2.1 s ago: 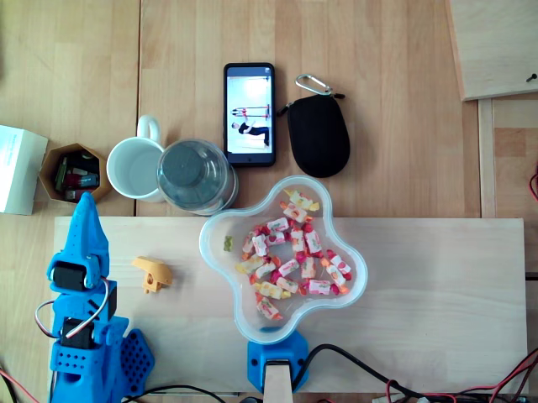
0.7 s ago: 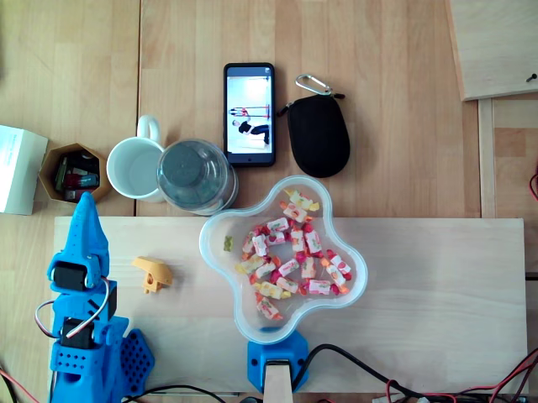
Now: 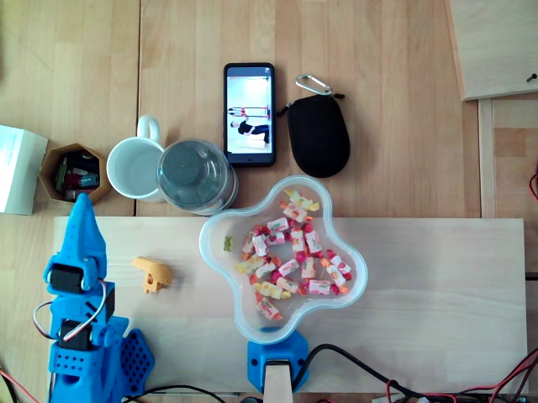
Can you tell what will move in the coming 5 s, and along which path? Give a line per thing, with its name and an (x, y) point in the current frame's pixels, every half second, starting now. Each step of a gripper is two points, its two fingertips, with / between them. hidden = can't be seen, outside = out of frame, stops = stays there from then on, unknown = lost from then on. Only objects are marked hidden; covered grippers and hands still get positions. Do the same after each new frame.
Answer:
gripper: (79, 197)/(79, 197) (60, 214)/(60, 215) (112, 192)/(112, 192) (128, 238)/(128, 238) (214, 243)/(214, 243) (242, 248)/(242, 247) (239, 252)/(239, 252) (238, 253)/(256, 245) (235, 243)/(254, 233) (254, 247)/(273, 237) (252, 251)/(271, 241)

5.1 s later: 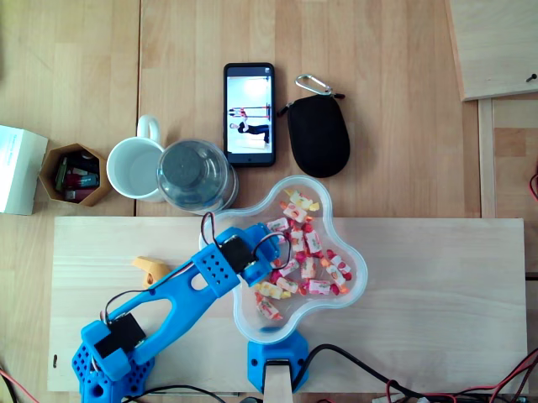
white and pink wrapped candy: hidden hidden hidden hidden hidden (284, 225) (235, 254) (183, 263) (81, 166) (20, 129) (53, 159)
gripper: (252, 251)/(271, 241) (252, 251)/(271, 241) (252, 251)/(271, 241) (250, 252)/(269, 243) (251, 252)/(257, 249) (285, 224)/(292, 221) (223, 260)/(226, 258) (194, 259)/(195, 259) (91, 125)/(88, 123) (22, 105)/(19, 99) (64, 165)/(63, 158)

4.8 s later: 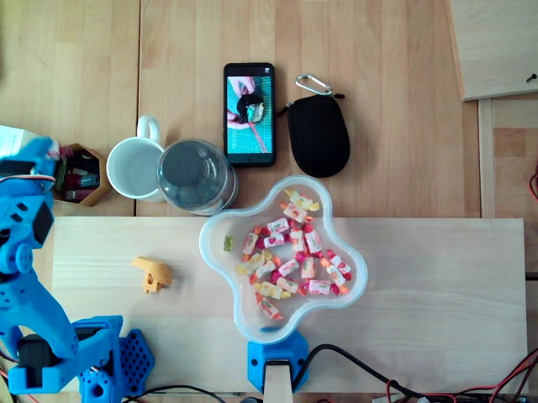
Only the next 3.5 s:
white and pink wrapped candy: (46, 149) (63, 175) (69, 182) (117, 182) (120, 177) (124, 177) (124, 177) (141, 175)
gripper: (51, 147)/(50, 139) (69, 178)/(69, 170) (75, 181)/(74, 175) (123, 177)/(124, 171) (127, 172)/(127, 167) (130, 172)/(130, 167) (130, 172)/(130, 167) (130, 171)/(131, 158)

